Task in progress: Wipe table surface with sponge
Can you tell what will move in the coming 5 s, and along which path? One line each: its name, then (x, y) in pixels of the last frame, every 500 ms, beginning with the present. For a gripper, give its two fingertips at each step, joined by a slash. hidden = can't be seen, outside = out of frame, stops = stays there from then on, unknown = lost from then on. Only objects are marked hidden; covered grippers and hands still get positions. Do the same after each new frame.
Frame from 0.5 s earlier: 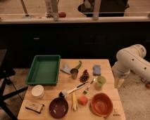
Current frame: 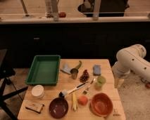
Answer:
robot's right gripper: (116, 87)/(111, 70) (116, 87)/(111, 70) (116, 87)/(111, 70) (113, 87)/(109, 71) (110, 87)/(106, 71) (106, 86)/(102, 71) (104, 86)/(100, 70) (101, 85)/(97, 70) (98, 85)/(95, 70) (97, 86)/(93, 72) (95, 89)/(92, 74)

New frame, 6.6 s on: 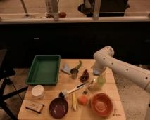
robot's right gripper: (102, 79)/(91, 68) (103, 76)/(91, 67) (103, 72)/(92, 63) (103, 72)/(92, 63) (103, 72)/(92, 63) (103, 72)/(93, 63) (103, 73)/(93, 64) (102, 73)/(92, 65) (102, 74)/(92, 65) (102, 74)/(92, 65) (102, 75)/(93, 66)

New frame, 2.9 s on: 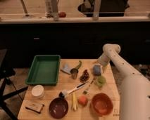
robot's right gripper: (103, 73)/(92, 64) (102, 73)/(92, 65) (102, 74)/(92, 65) (102, 74)/(92, 65) (102, 75)/(93, 66) (102, 75)/(93, 67) (100, 75)/(94, 69) (98, 75)/(95, 71) (99, 75)/(95, 71) (99, 74)/(97, 72) (100, 74)/(98, 73)

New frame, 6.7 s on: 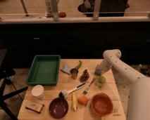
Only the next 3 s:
robot's right gripper: (100, 73)/(100, 73) (100, 73)/(99, 72) (101, 71)/(100, 71) (100, 70)/(100, 69) (99, 70)/(98, 69) (98, 72)/(97, 71) (102, 73)/(101, 72)

